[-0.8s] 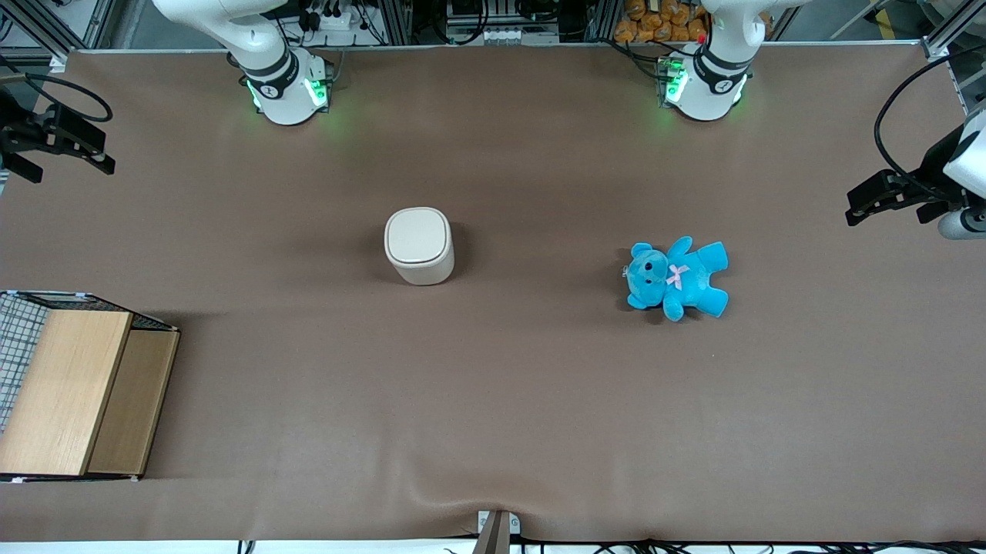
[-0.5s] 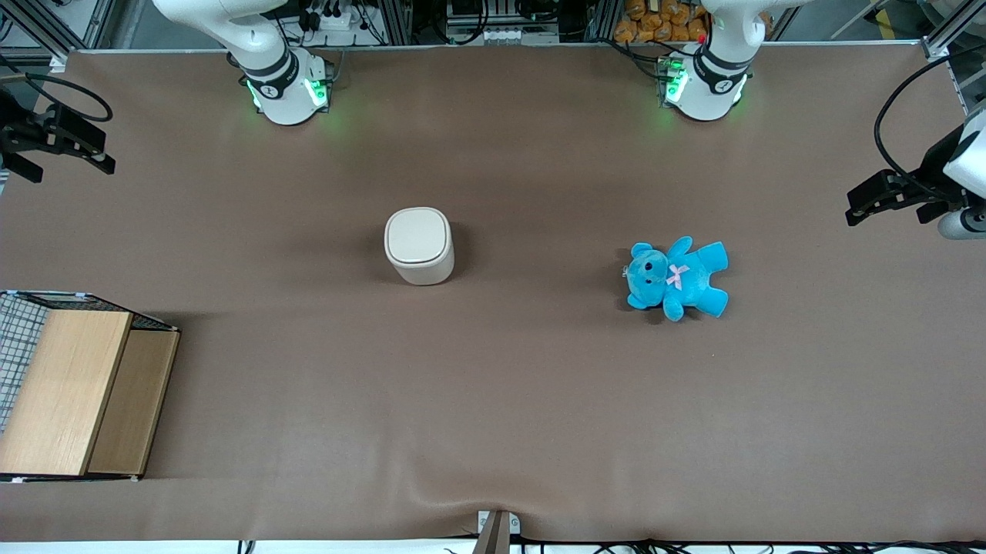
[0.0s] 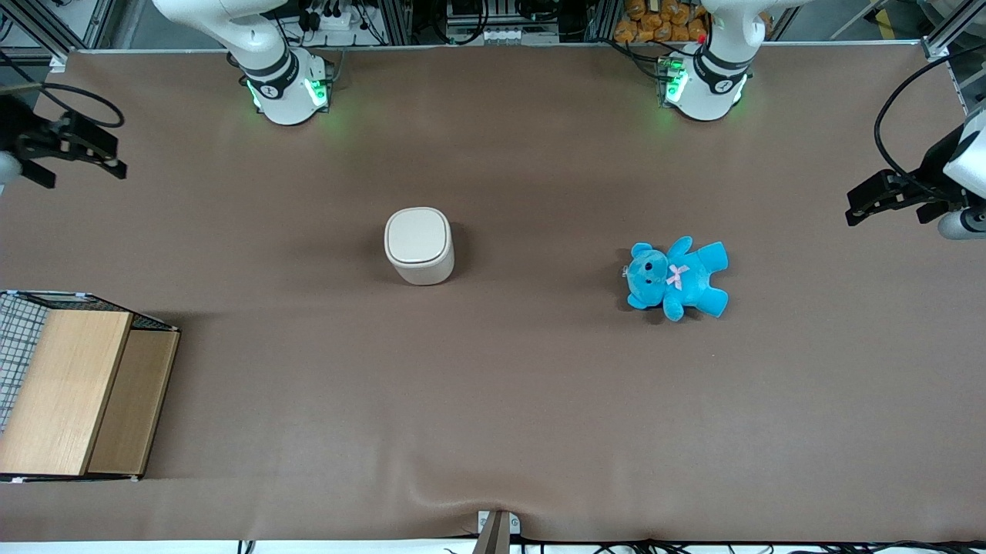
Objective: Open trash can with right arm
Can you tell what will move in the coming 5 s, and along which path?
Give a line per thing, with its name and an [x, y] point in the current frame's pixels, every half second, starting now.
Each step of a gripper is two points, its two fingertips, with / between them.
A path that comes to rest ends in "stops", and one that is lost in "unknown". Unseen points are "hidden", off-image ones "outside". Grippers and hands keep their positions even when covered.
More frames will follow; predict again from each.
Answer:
gripper: [59, 182]/[125, 173] [164, 193]/[226, 186] [286, 205]/[341, 203] [346, 214]/[379, 213] [381, 225]/[384, 225] [390, 233]/[391, 233] [393, 236]/[393, 236] [393, 237]/[394, 237] [389, 236]/[393, 236] [336, 222]/[380, 226] [199, 194]/[261, 196]

